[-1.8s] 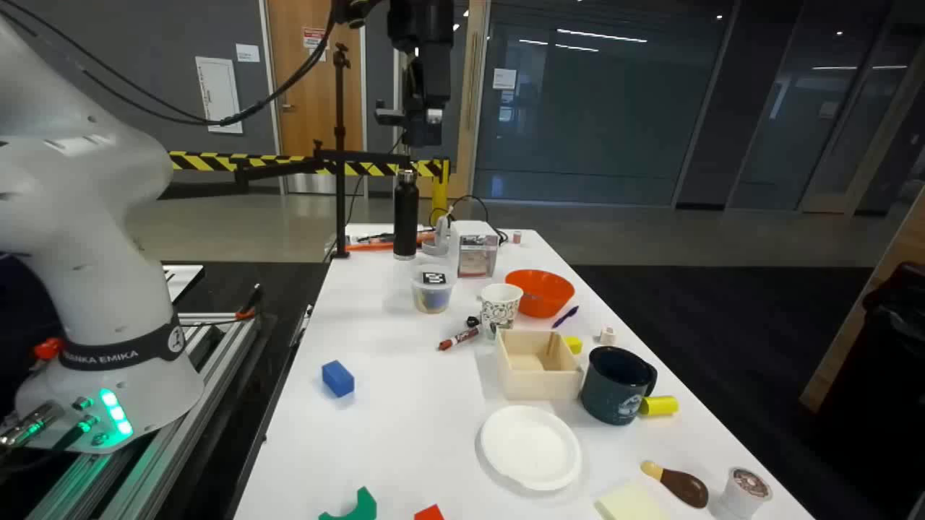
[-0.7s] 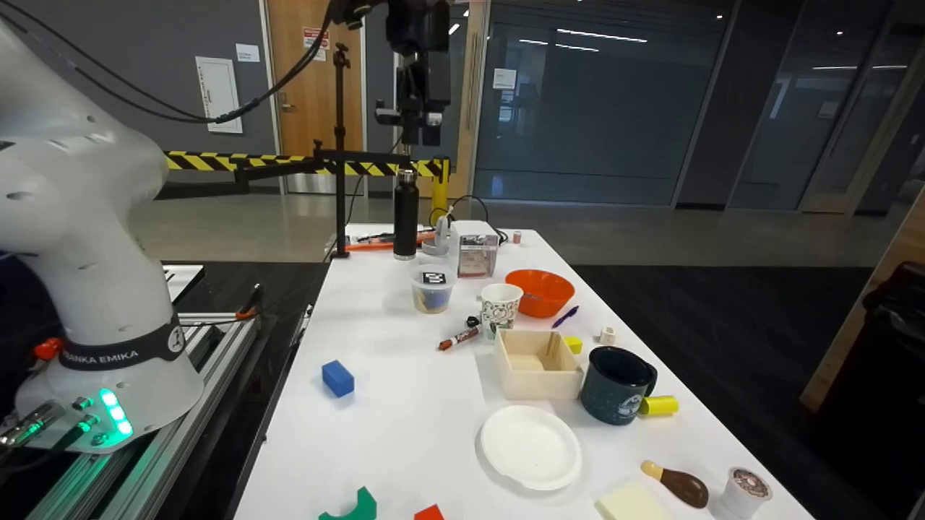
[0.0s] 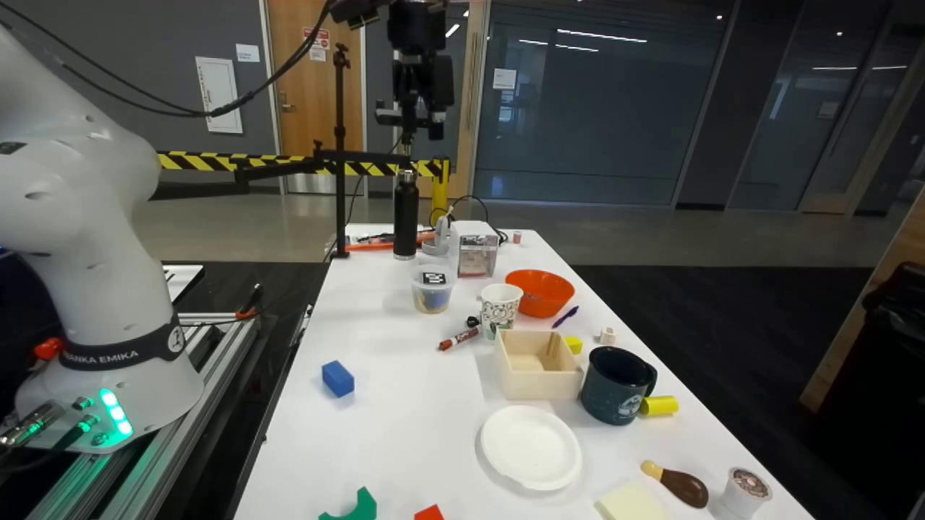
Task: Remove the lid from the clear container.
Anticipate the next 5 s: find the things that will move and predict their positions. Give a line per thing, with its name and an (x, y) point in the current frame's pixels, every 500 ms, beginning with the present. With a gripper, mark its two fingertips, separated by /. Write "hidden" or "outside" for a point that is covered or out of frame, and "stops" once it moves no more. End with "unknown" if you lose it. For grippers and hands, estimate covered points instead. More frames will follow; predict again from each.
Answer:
gripper: (437, 140)/(413, 134) (445, 144)/(427, 133) (460, 164)/(444, 152) (474, 197)/(461, 182) (476, 202)/(464, 187) (475, 216)/(465, 199) (486, 244)/(480, 226) (493, 256)/(488, 239) (476, 258)/(472, 241) (484, 263)/(477, 247) (482, 287)/(473, 271)

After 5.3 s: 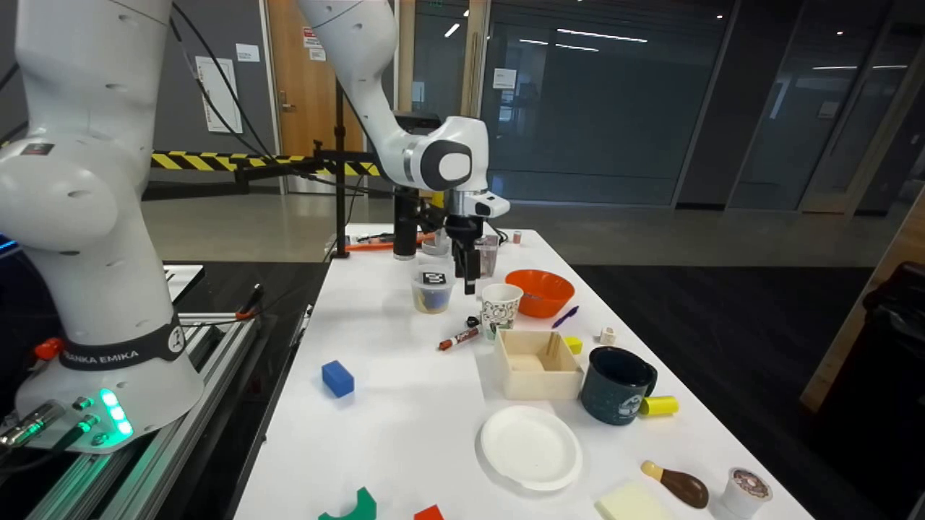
clear round lid with black label: (434, 277) (434, 277) (434, 277) (434, 277) (433, 277) (432, 279) (430, 280) (439, 281) (437, 280) (422, 279) (415, 279)
gripper: (470, 293)/(461, 278) (452, 293)/(443, 278) (446, 290)/(437, 275) (441, 294)/(433, 278) (434, 300)/(427, 285) (431, 297)/(429, 291) (435, 296)/(434, 294) (446, 294)/(445, 292) (450, 290)/(448, 288) (432, 287)/(430, 286) (426, 292)/(419, 287)

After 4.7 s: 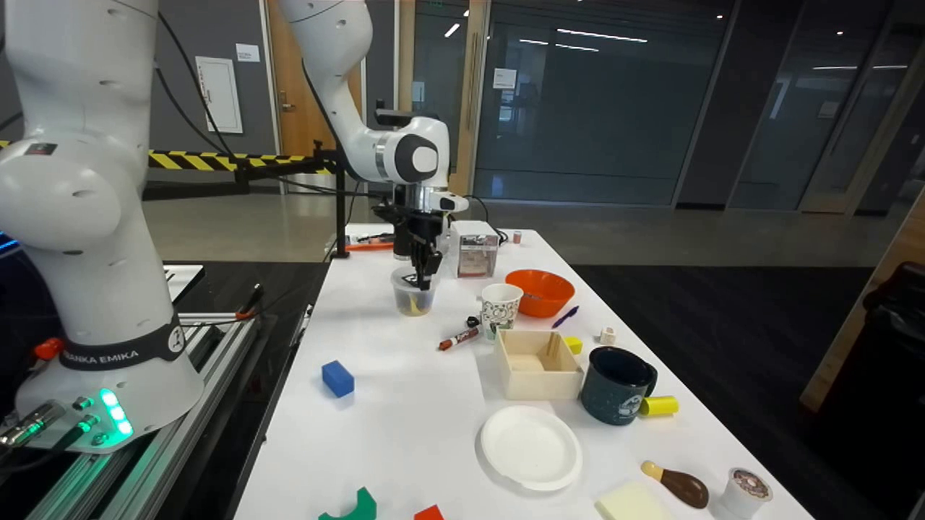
clear round lid with black label: (415, 279) (415, 279) (416, 279) (425, 280) (427, 279) (416, 272) (421, 268) (441, 268) (465, 270) (488, 272) (506, 281)
gripper: (426, 289)/(424, 287) (424, 292)/(420, 289) (428, 288)/(427, 288) (452, 286)/(451, 286) (438, 287)/(437, 286) (425, 277)/(424, 277) (427, 275)/(427, 274) (448, 276)/(447, 275) (466, 277)/(466, 276) (485, 284)/(486, 283) (497, 295)/(498, 294)

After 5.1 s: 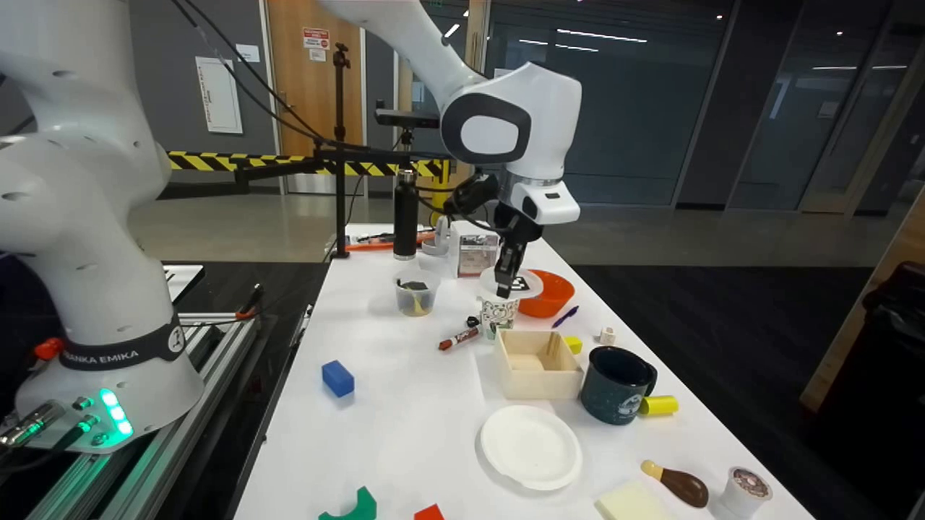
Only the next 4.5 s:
clear round lid with black label: (510, 283) (531, 298) (546, 319) (555, 335) (548, 350) (538, 358) (528, 366) (523, 370) stops
gripper: (504, 298)/(505, 296) (525, 311)/(526, 310) (535, 334)/(536, 333) (543, 350)/(544, 348) (534, 363)/(535, 361) (519, 364)/(520, 363) (504, 364)/(516, 351) (500, 366)/(519, 347) (500, 366)/(519, 346) (502, 334)/(517, 307)

